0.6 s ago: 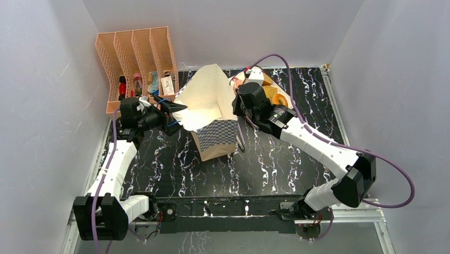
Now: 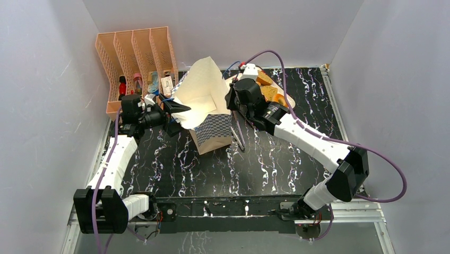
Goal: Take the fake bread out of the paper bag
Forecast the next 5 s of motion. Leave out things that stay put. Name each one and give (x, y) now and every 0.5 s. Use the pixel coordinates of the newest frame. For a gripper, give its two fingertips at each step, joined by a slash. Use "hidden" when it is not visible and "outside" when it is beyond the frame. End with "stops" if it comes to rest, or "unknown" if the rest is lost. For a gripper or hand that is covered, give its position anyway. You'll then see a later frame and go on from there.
checkered paper bag: (204, 105) (202, 100) (200, 96) (201, 92) (204, 85) (198, 82) (191, 78) (188, 74) (188, 78) (189, 85) (194, 92)
robot's left gripper: (188, 125)/(190, 109) (188, 130)/(190, 114) (189, 130)/(191, 114) (189, 133)/(192, 115) (189, 137)/(192, 119) (190, 135)/(193, 117) (193, 124)/(194, 108) (189, 106)/(190, 92) (144, 81)/(155, 72) (129, 87)/(144, 74) (127, 87)/(143, 75)
robot's right gripper: (226, 97)/(226, 97) (226, 89)/(226, 89) (221, 85)/(221, 85) (217, 78)/(217, 78) (212, 69)/(212, 69) (203, 65)/(203, 65) (198, 62)/(198, 62) (198, 58)/(198, 58) (204, 71)/(204, 71) (212, 86)/(212, 86) (219, 87)/(219, 87)

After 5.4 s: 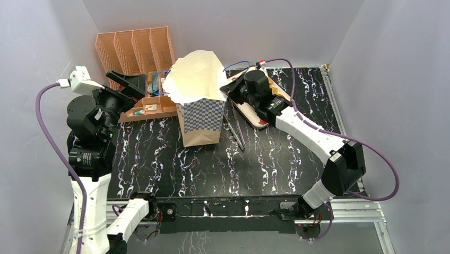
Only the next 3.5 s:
robot's left gripper: (126, 88)/(143, 75) (129, 88)/(146, 75) (128, 89)/(145, 75) (127, 90)/(144, 76) (126, 91)/(143, 77) (117, 88)/(136, 73) (118, 108)/(137, 96) (118, 121)/(137, 110)
robot's right gripper: (221, 88)/(221, 88) (224, 89)/(224, 89) (218, 83)/(218, 83) (213, 79)/(221, 84) (211, 75)/(228, 82) (220, 69)/(239, 75) (257, 85)/(278, 90) (270, 94)/(290, 100)

